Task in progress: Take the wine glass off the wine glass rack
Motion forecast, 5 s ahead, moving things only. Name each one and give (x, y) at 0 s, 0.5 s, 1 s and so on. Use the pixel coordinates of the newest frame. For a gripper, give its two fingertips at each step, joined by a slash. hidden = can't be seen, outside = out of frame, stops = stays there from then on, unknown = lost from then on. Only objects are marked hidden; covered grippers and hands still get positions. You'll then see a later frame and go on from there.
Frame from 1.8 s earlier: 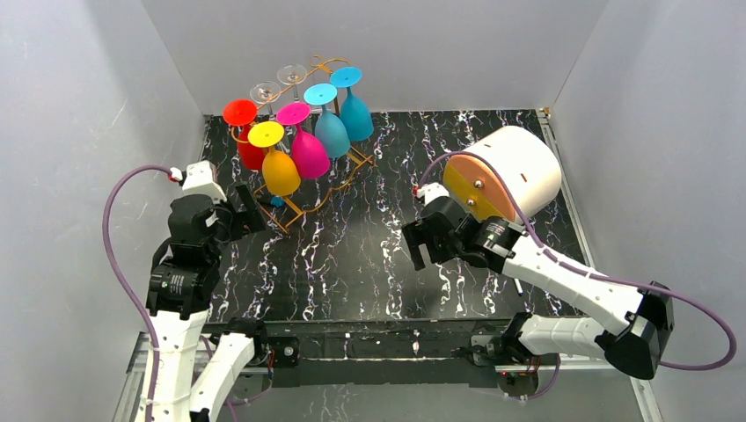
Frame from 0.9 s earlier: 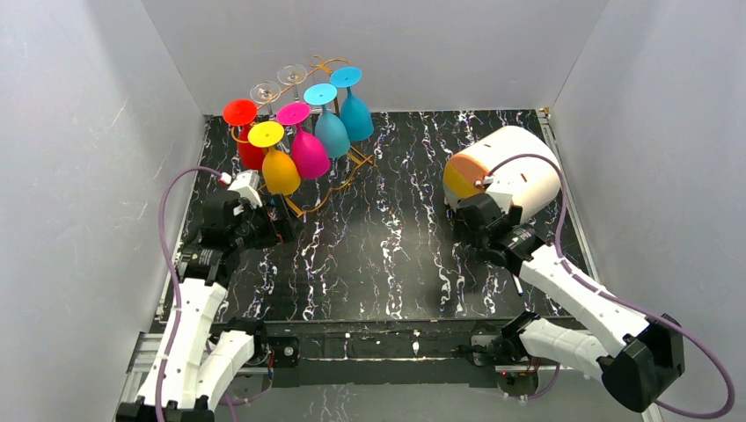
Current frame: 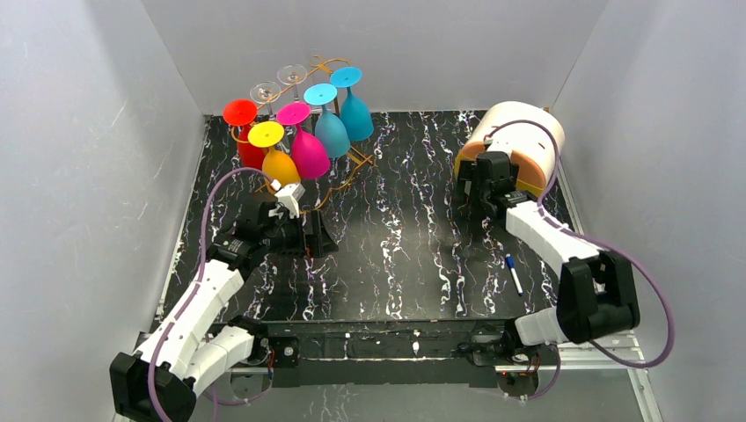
yellow wine glass: (276, 163) (276, 163) (276, 163) (276, 161) (279, 154) (282, 145) (286, 137) (286, 148) (286, 154) (286, 158) (284, 162)
pink wine glass: (305, 145) (305, 145) (305, 145) (305, 145) (309, 143) (314, 140) (319, 138) (319, 147) (319, 145) (317, 144) (313, 144)
robot's left gripper: (309, 247)/(337, 246) (301, 244)/(331, 241) (291, 241)/(322, 232) (282, 235)/(313, 225) (286, 229)/(317, 221) (295, 215)/(325, 208) (304, 206)/(331, 198) (293, 214)/(322, 205) (287, 219)/(317, 210) (281, 227)/(313, 219) (279, 241)/(310, 231)
robot's right gripper: (462, 188)/(494, 191) (449, 174)/(479, 177) (433, 185)/(460, 187) (432, 190)/(457, 192) (433, 192)/(458, 195) (433, 195)/(459, 198) (432, 195)/(458, 199) (430, 195)/(455, 200) (425, 192)/(448, 198) (411, 187)/(431, 195) (366, 171)/(385, 181)

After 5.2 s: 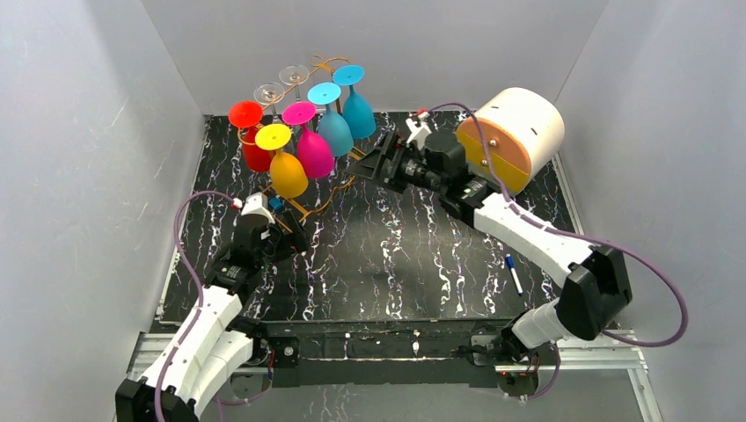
yellow wine glass: (283, 164) (283, 164) (283, 164) (290, 149) (291, 149) (291, 149) (291, 149) (291, 149) (291, 149) (289, 147) (289, 138)
pink wine glass: (311, 143) (311, 143) (311, 143) (311, 127) (312, 126) (312, 126) (312, 126) (312, 126) (314, 126) stops
light blue wine glass: (331, 122) (331, 122) (331, 122) (325, 103) stops
blue wine glass: (354, 106) (354, 106) (354, 106) (344, 85) stops
clear wine glass: (301, 103) (301, 103) (301, 103) (289, 92) stops
robot's left gripper: (278, 244)/(308, 233) (260, 248)/(289, 230) (250, 237)/(282, 221) (250, 229)/(285, 216) (246, 229)/(281, 215) (253, 237)/(286, 221) (259, 241)/(291, 225) (261, 239)/(294, 225) (267, 237)/(295, 227) stops
robot's right gripper: (348, 168)/(367, 178) (346, 203)/(363, 218) (323, 181)/(336, 198) (323, 157)/(332, 174) (334, 158)/(344, 174) (340, 168)/(354, 182) (329, 140)/(338, 146) (304, 131)/(312, 136) (291, 120)/(299, 125) (291, 117)/(294, 119) (290, 115)/(290, 115)

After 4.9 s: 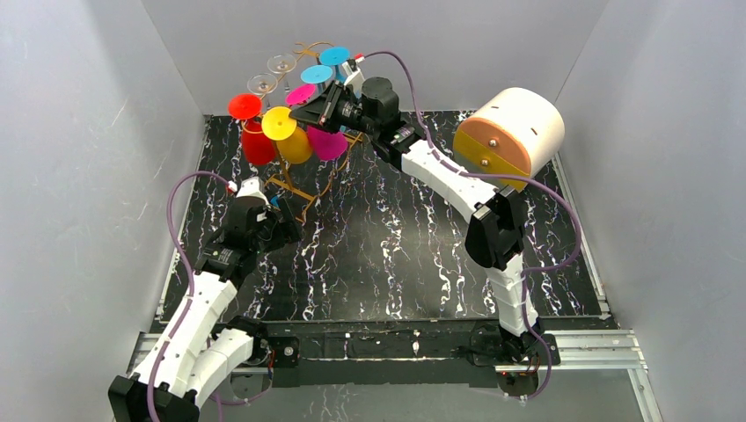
yellow wine glass: (289, 138) (290, 140) (293, 141) (293, 144) (293, 149) (302, 164) (334, 193) (352, 198) (354, 208) (358, 216) (360, 218)
robot's left gripper: (272, 234)/(299, 225) (265, 231)/(299, 220) (261, 228)/(295, 218) (259, 226)/(294, 216) (255, 223)/(291, 214) (255, 223)/(291, 214) (271, 222)/(304, 216) (330, 212)/(344, 210) (355, 221)/(356, 221) (362, 232)/(363, 232) (359, 236)/(367, 238)
robot's right gripper: (290, 115)/(290, 115) (295, 114)/(295, 114) (300, 117)/(300, 117) (301, 114)/(301, 114) (303, 121)/(303, 121) (317, 141)/(317, 141) (353, 168)/(353, 168) (362, 191)/(362, 191) (364, 202)/(364, 202) (369, 217)/(369, 216) (369, 219)/(369, 219)

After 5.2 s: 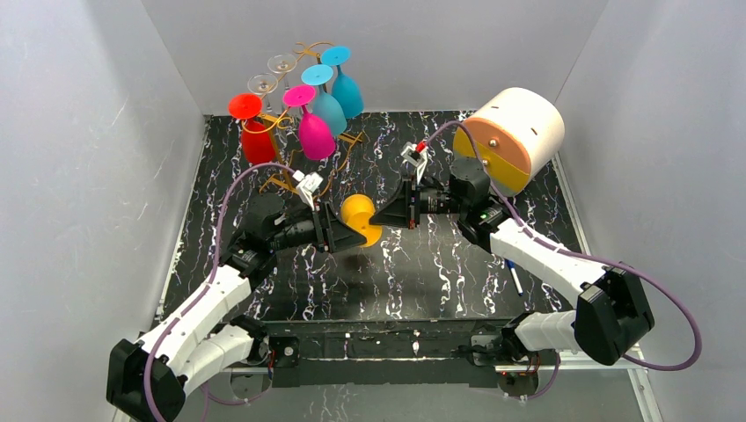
yellow wine glass: (360, 218) (361, 210) (359, 213) (358, 221) (361, 230) (365, 237) (365, 242) (366, 247) (369, 242) stops
robot's left gripper: (359, 237)/(366, 239) (367, 233)/(370, 233) (367, 225)/(368, 225) (365, 244)/(365, 245) (361, 268)/(361, 269) (356, 279)/(355, 281) (352, 284)/(352, 287) (350, 287)/(349, 289) (350, 282)/(349, 284) stops
robot's right gripper: (369, 219)/(369, 219) (368, 213)/(368, 213) (368, 212)/(368, 212) (370, 210)/(376, 200) (378, 189)/(397, 185) (383, 193)/(395, 193) (371, 209)/(376, 211) (375, 222)/(375, 221) stops

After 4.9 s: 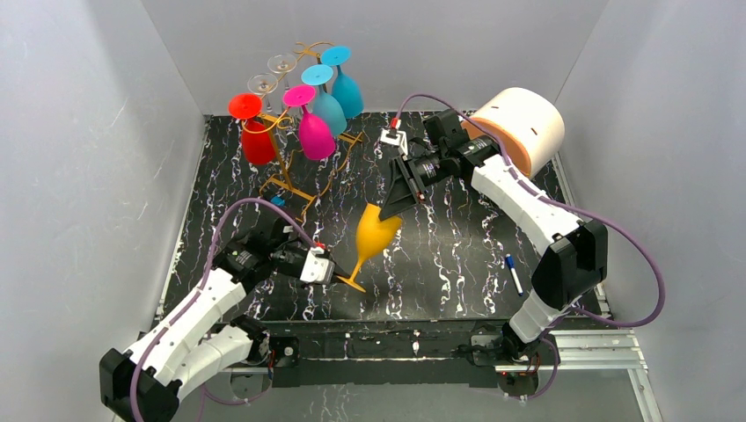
yellow wine glass: (372, 241) (371, 245) (386, 228) (404, 207) (422, 187) (405, 174) (396, 169) stops
robot's left gripper: (352, 279)/(351, 281) (351, 281)/(350, 284) (350, 263)/(344, 303) (327, 238)/(346, 269) (258, 211)/(296, 207) (223, 228)/(261, 212) (228, 225)/(266, 211) (223, 224)/(261, 209) (226, 222)/(265, 209) (231, 220)/(270, 208) (232, 221)/(271, 208)
robot's right gripper: (377, 217)/(377, 217) (373, 221)/(373, 221) (373, 226)/(373, 226) (391, 207)/(391, 207) (412, 174)/(412, 174) (390, 163)/(390, 163) (381, 164)/(381, 164) (381, 167)/(388, 165) (376, 163)/(392, 158) (353, 125)/(376, 127) (321, 98)/(332, 109)

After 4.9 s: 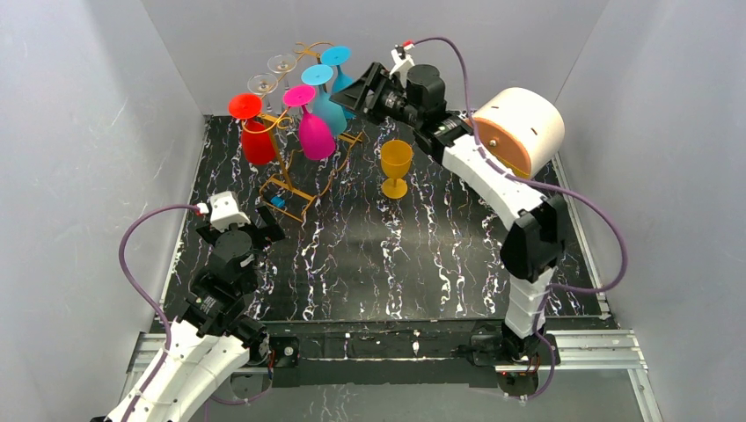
robot's right gripper: (331, 97)/(344, 106) (312, 98)/(321, 108) (311, 90)/(318, 98) (313, 89)/(317, 94) (313, 91)/(315, 93) (312, 94)/(313, 95) (311, 95)/(311, 95) (311, 93)/(311, 93) (312, 91)/(312, 91) (316, 91)/(316, 91) (321, 93)/(321, 93)

